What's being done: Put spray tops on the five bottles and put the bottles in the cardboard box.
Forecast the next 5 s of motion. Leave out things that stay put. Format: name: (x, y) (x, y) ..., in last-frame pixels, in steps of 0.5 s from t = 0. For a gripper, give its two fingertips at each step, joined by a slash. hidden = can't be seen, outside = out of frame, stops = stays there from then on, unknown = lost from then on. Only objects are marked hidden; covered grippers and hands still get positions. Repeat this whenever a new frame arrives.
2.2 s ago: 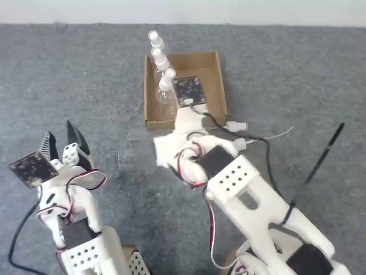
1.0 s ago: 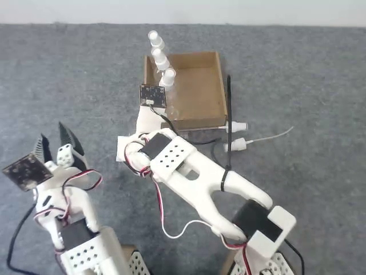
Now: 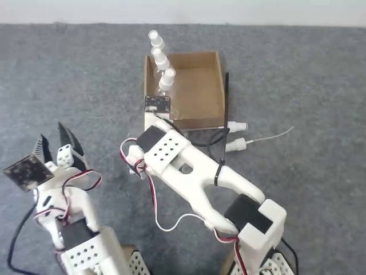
clear plastic bottle: (151, 163) (155, 164) (158, 167) (161, 170) (163, 175) (163, 177) (178, 179) (191, 176) (202, 172) (204, 170) (204, 169)
right gripper: (150, 157)/(171, 158) (153, 155)/(173, 162) (154, 157)/(174, 165) (156, 160)/(175, 168) (156, 163)/(174, 169) (152, 168)/(171, 167) (165, 176)/(181, 166) (177, 177)/(190, 162) (189, 175)/(199, 158) (191, 174)/(200, 156) (191, 172)/(200, 154)

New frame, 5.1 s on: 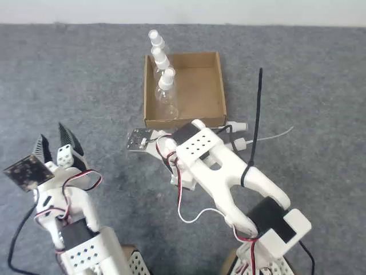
clear plastic bottle: (204, 168) (204, 167) (207, 168) (208, 168) (209, 164) (210, 162) hidden hidden hidden (306, 147) (314, 148)
left gripper: (41, 134)/(59, 121) (41, 134)/(59, 121) (41, 134)/(59, 121) (41, 134)/(59, 121) (41, 134)/(59, 121) (41, 133)/(58, 121) (41, 133)/(59, 121) (41, 133)/(59, 121) (69, 128)/(89, 121) (104, 122)/(126, 121) (134, 117)/(155, 120)
right gripper: (191, 172)/(200, 154) (190, 171)/(200, 153) (193, 171)/(202, 154) (193, 171)/(203, 154) (195, 167)/(204, 149) (203, 162)/(214, 146) (221, 155)/(236, 143) (238, 149)/(258, 140) (262, 143)/(282, 140) (287, 138)/(308, 141) (306, 136)/(327, 143)

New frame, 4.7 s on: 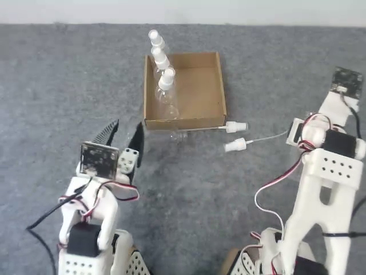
clear plastic bottle: (306, 147) (319, 148) (332, 150) (337, 150) stops
white spray top with curved tube: (250, 142) (250, 142) (250, 142) (250, 142) (250, 142) (250, 142) (250, 142) (250, 142) (250, 142) (255, 152) (256, 155)
left gripper: (118, 119)/(141, 121) (144, 116)/(165, 119) (169, 112)/(188, 117) (191, 110)/(207, 118) (212, 112)/(225, 125) (222, 116)/(231, 132) (222, 119)/(230, 137) (221, 120)/(230, 139) (220, 121)/(229, 140) (222, 124)/(230, 143) (223, 124)/(230, 141)
right gripper: (297, 136)/(319, 142) (312, 137)/(332, 144) (326, 138)/(346, 147) (332, 138)/(352, 148) stops

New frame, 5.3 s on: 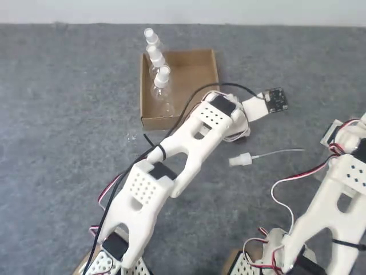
clear plastic bottle: (337, 150) (337, 150) (337, 150) (337, 150) (337, 150) (337, 150) (337, 150) (337, 150) (337, 150) (336, 149) (330, 144)
left gripper: (223, 124)/(230, 140) (224, 121)/(229, 136) (221, 119)/(227, 133) (222, 120)/(227, 132) (221, 123)/(225, 133) (221, 124)/(224, 132) (221, 123)/(224, 132) (222, 121)/(225, 130) (222, 119)/(226, 128) (220, 107)/(225, 116) (207, 93)/(215, 101)
right gripper: (332, 138)/(352, 148) (332, 138)/(352, 148) (332, 138)/(352, 148) (332, 138)/(352, 148) (332, 138)/(352, 148) (332, 138)/(352, 148) (332, 138)/(352, 148) (332, 138)/(352, 148) (332, 138)/(352, 148) (331, 137)/(350, 147) (324, 132)/(344, 141)

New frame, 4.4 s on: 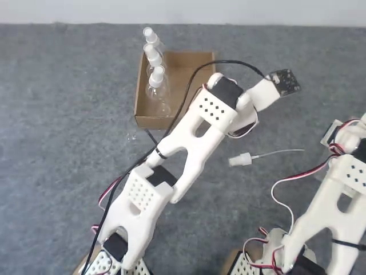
clear plastic bottle: (337, 150) (331, 145) (326, 142) (310, 138) (291, 133) (274, 135) (253, 142) (230, 149) (209, 157) (190, 168) (186, 171)
white spray top with straight tube: hidden hidden hidden (122, 88) (123, 95) (120, 107) (113, 107) (108, 101) (104, 99) (102, 111) (110, 115)
left gripper: (223, 109)/(227, 119) (210, 96)/(217, 104) (168, 81)/(180, 87) (127, 74)/(144, 78) (115, 82)/(134, 84) (108, 95)/(127, 93) (99, 97)/(118, 91) (94, 92)/(113, 85) (89, 91)/(108, 84) (86, 106)/(108, 99) (94, 105)/(116, 99)
right gripper: (332, 138)/(352, 148) (326, 133)/(346, 142) (321, 130)/(341, 139) (303, 127)/(324, 135) (282, 124)/(303, 127) (264, 127)/(286, 127) (239, 135)/(262, 131) (214, 144)/(237, 136) (190, 153)/(214, 141) (169, 170)/(193, 152) (164, 174)/(188, 153)

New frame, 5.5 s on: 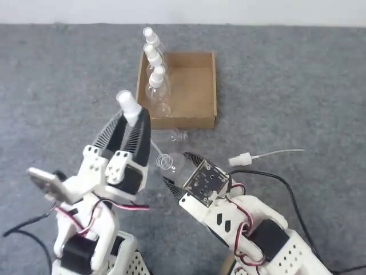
clear plastic bottle: (186, 171) (189, 169) (193, 166) (200, 161) (199, 161) (195, 165) (195, 166) (198, 165) (201, 162) stops
white spray top with straight tube: (139, 121) (155, 132) (167, 140) (177, 151) (176, 151) (173, 155) (172, 156) (177, 154) (182, 152) (185, 150) (185, 148)
left gripper: (124, 111)/(145, 108) (141, 118)/(162, 119) (154, 125)/(174, 129) (158, 128)/(182, 135) (158, 128)/(172, 132) (160, 127)/(166, 130) (163, 129)/(174, 134) (150, 125)/(167, 129) (132, 120)/(156, 123) (117, 117)/(140, 118) (129, 119)/(151, 119)
right gripper: (162, 176)/(184, 153) (165, 175)/(186, 151) (169, 172)/(190, 148) (174, 167)/(197, 144) (173, 166)/(196, 145) (170, 171)/(192, 149) (171, 173)/(192, 150) (174, 170)/(195, 148) (178, 166)/(200, 145) (179, 164)/(201, 144) (178, 162)/(201, 142)

